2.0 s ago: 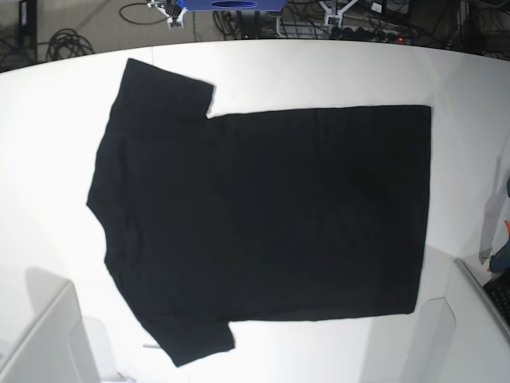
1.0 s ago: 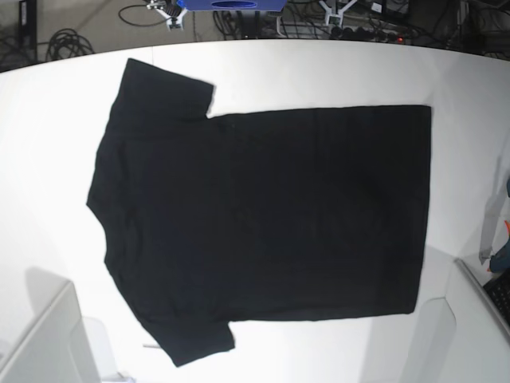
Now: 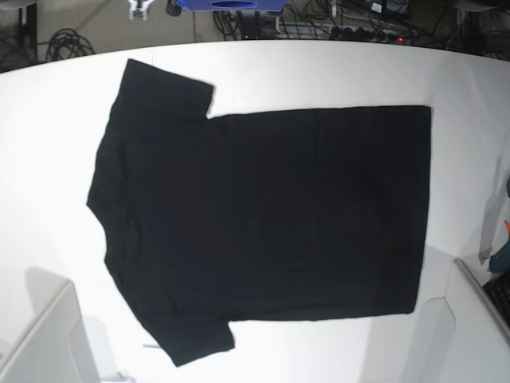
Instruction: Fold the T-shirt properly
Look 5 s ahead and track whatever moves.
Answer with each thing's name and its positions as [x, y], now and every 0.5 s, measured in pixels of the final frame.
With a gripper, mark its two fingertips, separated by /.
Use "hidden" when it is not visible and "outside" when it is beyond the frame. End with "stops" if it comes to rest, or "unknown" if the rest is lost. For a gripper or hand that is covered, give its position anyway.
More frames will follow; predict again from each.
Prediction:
black T-shirt: [252, 213] [252, 213] [252, 213] [252, 213] [252, 213] [252, 213] [252, 213] [252, 214] [251, 206] [249, 194] [248, 187]
robot's left gripper: outside [403, 13]/[403, 13] [437, 56]/[437, 56] [452, 72]/[425, 73] [454, 77]/[432, 84] [452, 87]/[431, 95] [447, 105]/[431, 117] [431, 118]/[417, 132] [419, 121]/[418, 122] [417, 95]/[416, 95] [421, 95]/[420, 95]
robot's right gripper: outside [99, 36]/[99, 36] [106, 110]/[95, 104] [106, 128]/[101, 121] [109, 120]/[96, 106] [131, 112]/[120, 104] [129, 104]/[129, 104] [129, 104]/[129, 104] [129, 104]/[129, 104] [115, 84]/[115, 84] [120, 90]/[120, 90]

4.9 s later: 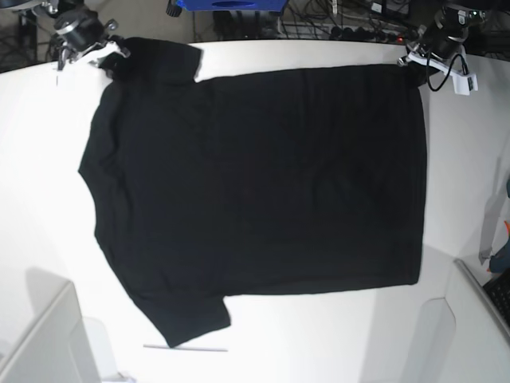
black T-shirt: [248, 184] [250, 198] [253, 213] [255, 227] [255, 228] [255, 228] [255, 227] [257, 227] stops
robot's left gripper: [410, 87]/[410, 87] [427, 126]/[427, 126] [432, 166]/[431, 167] [428, 182]/[428, 182] [421, 196]/[420, 196] [428, 193]/[417, 200] [422, 175]/[422, 175] [428, 167]/[427, 167] [442, 171]/[442, 171] [462, 122]/[447, 142] [435, 151]/[426, 164]
robot's right gripper: [120, 84]/[120, 84] [126, 139]/[126, 139] [120, 198]/[120, 197] [114, 224]/[114, 224] [123, 235]/[122, 235] [113, 249]/[105, 239] [102, 183]/[102, 183] [84, 167]/[84, 167] [74, 176]/[74, 176] [92, 159]/[84, 140] [91, 171]/[84, 155]

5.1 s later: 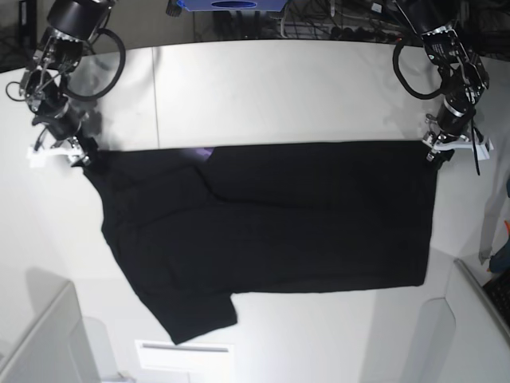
black T-shirt: [260, 225] [259, 223] [256, 205] [252, 159] [251, 150] [251, 146] stops
robot's left gripper: [433, 153]/[426, 165] [413, 163]/[412, 164] [411, 141]/[411, 142] [413, 99]/[412, 99] [412, 85]/[412, 86] [417, 81]/[406, 87] [488, 102]/[460, 122] [486, 158]/[486, 158] [482, 142]/[468, 151] [473, 160]/[459, 169] [439, 219]/[420, 233]
robot's right gripper: [92, 170]/[85, 155] [91, 165]/[90, 162] [74, 139]/[74, 138] [75, 89]/[75, 88] [72, 81]/[72, 80] [78, 86]/[70, 77] [56, 147]/[40, 135] [107, 256]/[85, 247] [130, 248]/[107, 242] [135, 244]/[130, 243] [138, 244]/[137, 244]

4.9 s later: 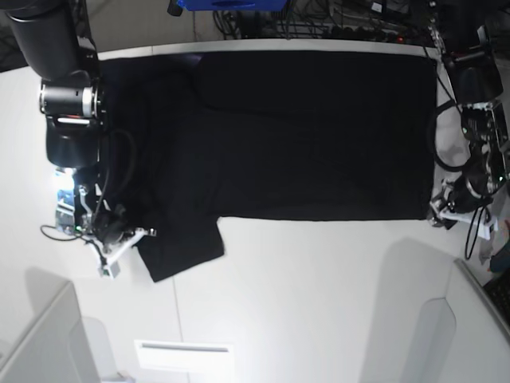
black T-shirt: [251, 146] [251, 146] [251, 146] [251, 146] [251, 146] [250, 141] [250, 137] [249, 132] [247, 113] [245, 106] [245, 103]
robot's left gripper: [449, 211]/[432, 224] [431, 219]/[411, 233] [442, 216]/[423, 228] [441, 211]/[422, 223] [425, 218]/[415, 224] [418, 218]/[417, 218] [412, 218]/[411, 219] [409, 202]/[408, 203] [413, 168]/[412, 168] [407, 151]/[406, 151] [417, 122]/[416, 122]
robot's right gripper: [137, 244]/[137, 244] [137, 244]/[137, 244] [137, 244]/[137, 243] [138, 244]/[138, 244] [138, 244]/[138, 244] [135, 247]/[134, 246] [109, 249]/[108, 249] [81, 206]/[81, 206] [76, 144]/[75, 144] [72, 118]/[71, 118] [73, 114]/[72, 114]

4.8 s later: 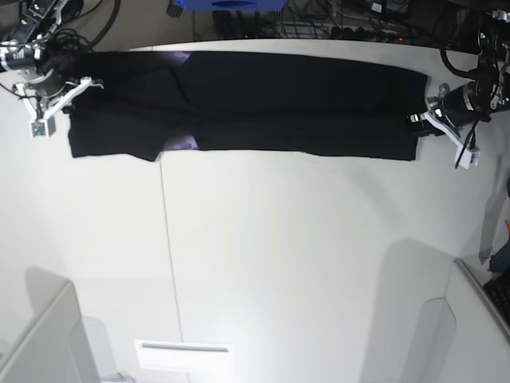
black T-shirt: [245, 105] [245, 102] [244, 101] [243, 101] [240, 111] [233, 136] [233, 136] [233, 136] [239, 136] [261, 138] [255, 139]
robot's left gripper: [412, 134]/[411, 134] [416, 108]/[415, 108] [414, 114]/[413, 114] [434, 132]/[429, 134] [407, 112]/[407, 112] [391, 153]/[391, 153] [423, 173]/[423, 173] [432, 135]/[399, 139] [391, 144]/[387, 144] [437, 149]/[434, 149] [359, 150]/[356, 149]
robot's right gripper: [72, 116]/[71, 116] [76, 110]/[75, 110] [78, 105]/[70, 105] [79, 114]/[69, 115] [104, 120]/[104, 120] [98, 146]/[98, 146] [96, 157]/[96, 157] [113, 145]/[113, 145] stops

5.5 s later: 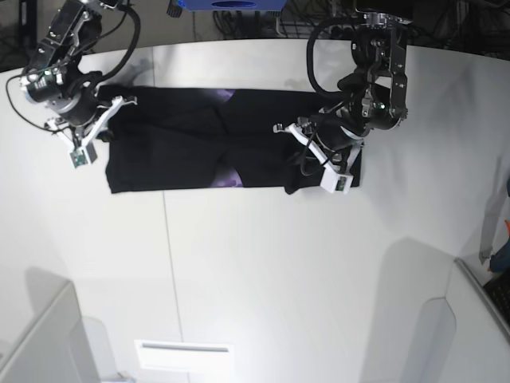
robot's left gripper: [289, 162]/[286, 161] [288, 158]/[285, 158] [271, 159]/[248, 154] [325, 173]/[325, 173] [436, 133]/[436, 133] [424, 131]/[424, 131] [389, 136]/[389, 136] [385, 139]/[384, 139] [373, 139]/[373, 139] [366, 140]/[366, 140] [350, 145]/[350, 145]
robot's right gripper: [112, 145]/[111, 145] [111, 146]/[111, 146] [111, 146]/[111, 146] [81, 150]/[80, 150] [116, 151]/[89, 149] [118, 167]/[93, 167] [142, 151]/[122, 147] [123, 161]/[101, 159] [122, 157]/[102, 151] [134, 160]/[115, 154] [137, 155]/[134, 154]

